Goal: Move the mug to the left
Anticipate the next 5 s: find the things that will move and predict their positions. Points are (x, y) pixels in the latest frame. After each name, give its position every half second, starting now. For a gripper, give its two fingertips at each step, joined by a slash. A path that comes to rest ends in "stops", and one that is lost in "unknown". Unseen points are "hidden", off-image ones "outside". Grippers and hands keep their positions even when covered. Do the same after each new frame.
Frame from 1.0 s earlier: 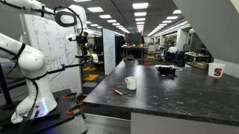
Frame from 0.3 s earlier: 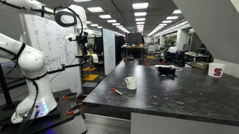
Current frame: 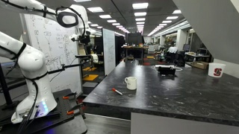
white mug: (131, 83) (131, 83) (131, 83) (131, 83) (131, 83) (132, 83) (132, 84) (127, 78) (121, 78) (115, 79) (112, 79)
gripper: (90, 58)/(88, 55) (107, 62)/(102, 59) (125, 68)/(120, 65) (133, 74)/(129, 71) (133, 77)/(130, 74) (132, 80)/(130, 78) (132, 80)/(131, 80) (127, 76)/(127, 76) (114, 73)/(114, 72) (111, 76)/(111, 76) (111, 75)/(111, 75)

